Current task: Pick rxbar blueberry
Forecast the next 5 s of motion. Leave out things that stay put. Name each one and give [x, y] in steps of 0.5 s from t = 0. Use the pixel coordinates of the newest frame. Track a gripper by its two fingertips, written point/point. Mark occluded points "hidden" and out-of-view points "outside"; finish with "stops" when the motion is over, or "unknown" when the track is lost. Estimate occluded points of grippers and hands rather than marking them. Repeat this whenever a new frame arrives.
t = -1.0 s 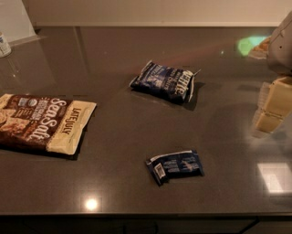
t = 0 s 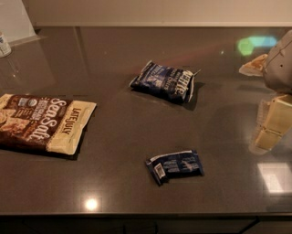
dark blue RXBAR blueberry bar: [175, 166] [175, 166] [175, 166] [175, 166] [175, 166] [175, 166] [174, 163] [174, 158] [173, 153] [169, 137] [163, 115]
robot gripper: [240, 71]/[255, 151] [223, 90]/[243, 171] [203, 108]/[224, 186] [191, 112]/[211, 188] [182, 117]/[200, 190] [177, 124]/[192, 187] [175, 129]/[186, 180] [175, 133]/[183, 169] [175, 137]/[179, 159] [172, 122]/[175, 143] [167, 100]/[170, 120]

